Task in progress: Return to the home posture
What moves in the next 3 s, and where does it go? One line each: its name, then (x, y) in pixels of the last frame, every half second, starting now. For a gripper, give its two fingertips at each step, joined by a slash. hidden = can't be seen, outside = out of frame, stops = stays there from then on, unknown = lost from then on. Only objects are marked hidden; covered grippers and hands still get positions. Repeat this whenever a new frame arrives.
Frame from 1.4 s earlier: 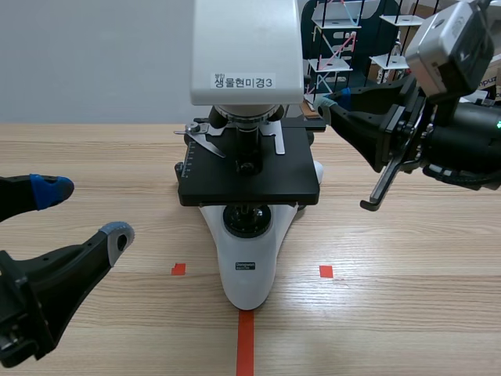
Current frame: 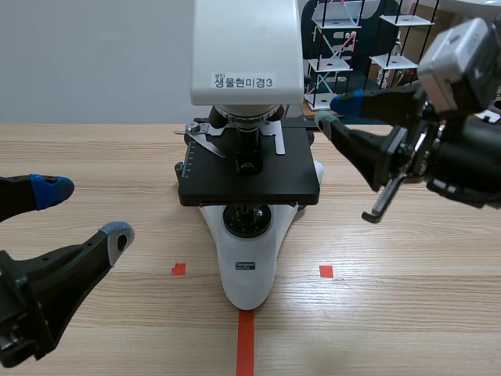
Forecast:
robot's right gripper: (333, 120)/(348, 101) (367, 237)/(423, 169) (398, 255)/(454, 177) stops

